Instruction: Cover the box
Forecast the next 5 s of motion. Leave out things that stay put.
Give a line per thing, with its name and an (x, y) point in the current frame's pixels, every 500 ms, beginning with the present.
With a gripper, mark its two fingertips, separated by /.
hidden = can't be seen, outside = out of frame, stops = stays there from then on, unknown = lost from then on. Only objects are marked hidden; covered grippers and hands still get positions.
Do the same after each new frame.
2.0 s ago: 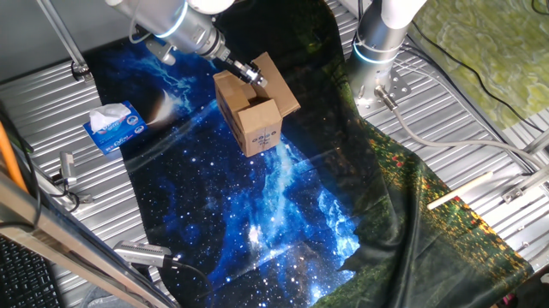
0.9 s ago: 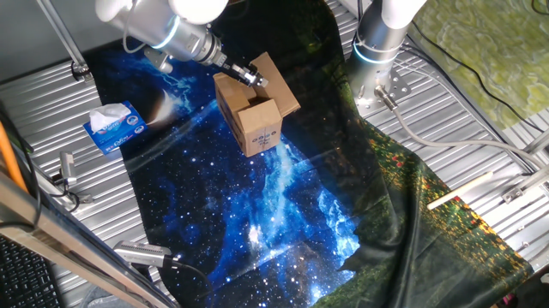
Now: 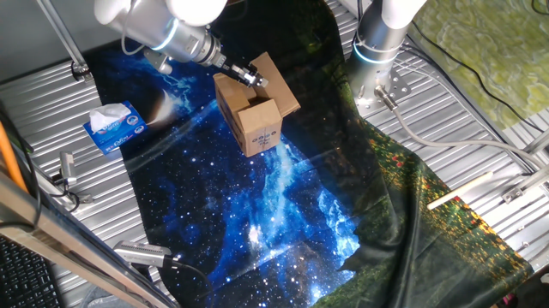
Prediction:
gripper: (264, 84)/(264, 84) (264, 84)/(264, 84) (264, 83)/(264, 83) (262, 78)/(262, 78) (260, 74)/(260, 74) (258, 70)/(258, 70) (257, 69)/(257, 69) (256, 68)/(256, 68) (254, 64)/(254, 64) stops

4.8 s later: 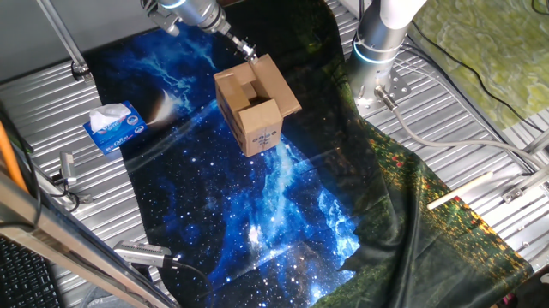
gripper: (254, 62)/(254, 62) (254, 65)/(254, 65) (255, 67)/(255, 67) (256, 69)/(256, 69) (257, 76)/(256, 75) (260, 80)/(256, 77) (261, 83)/(256, 80) (261, 87)/(260, 85) stops

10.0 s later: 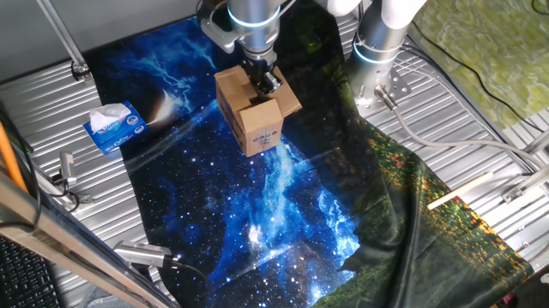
gripper: (262, 95)/(262, 95) (263, 94)/(263, 94) (262, 95)/(262, 95) (262, 95)/(262, 95) (263, 93)/(263, 93) (246, 103)/(246, 103) (243, 106)/(243, 106) stops

